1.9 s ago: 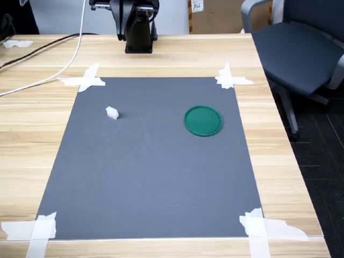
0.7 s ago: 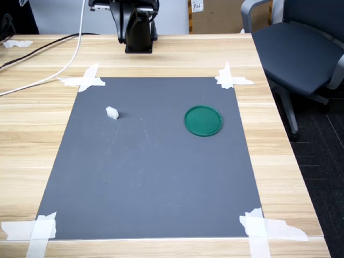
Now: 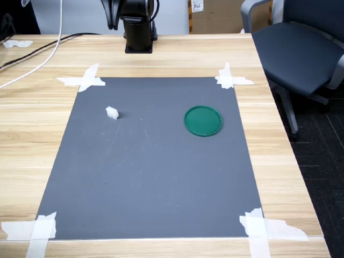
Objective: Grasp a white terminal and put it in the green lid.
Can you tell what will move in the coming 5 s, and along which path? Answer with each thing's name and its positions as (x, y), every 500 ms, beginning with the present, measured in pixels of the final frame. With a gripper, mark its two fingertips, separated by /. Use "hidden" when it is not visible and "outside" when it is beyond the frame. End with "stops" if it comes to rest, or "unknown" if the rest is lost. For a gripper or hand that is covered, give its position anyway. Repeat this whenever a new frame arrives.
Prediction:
gripper: (115, 30)/(114, 30) (111, 31)/(110, 31) (123, 28)/(123, 28) (115, 35)/(115, 35) (106, 50)/(105, 51) (105, 61)/(91, 74) (112, 76)/(99, 92) (115, 94)/(102, 110) (122, 102)/(108, 118) (121, 107)/(109, 120) (118, 112)/(114, 116)

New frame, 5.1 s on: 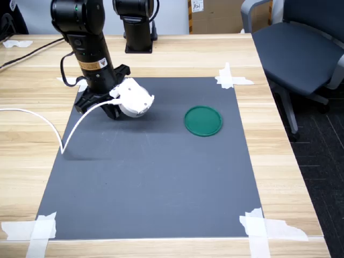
white terminal: (113, 113) (120, 99) (162, 88) (194, 96) (200, 111) (200, 113) stops
gripper: (117, 112)/(114, 115) (118, 97)/(115, 100) (168, 85)/(165, 88) (200, 95)/(198, 98) (204, 108)/(203, 112) (204, 107)/(201, 118) (214, 103)/(206, 116) (127, 84)/(126, 84) (102, 55)/(102, 55) (107, 40)/(107, 40) (118, 43)/(117, 43)

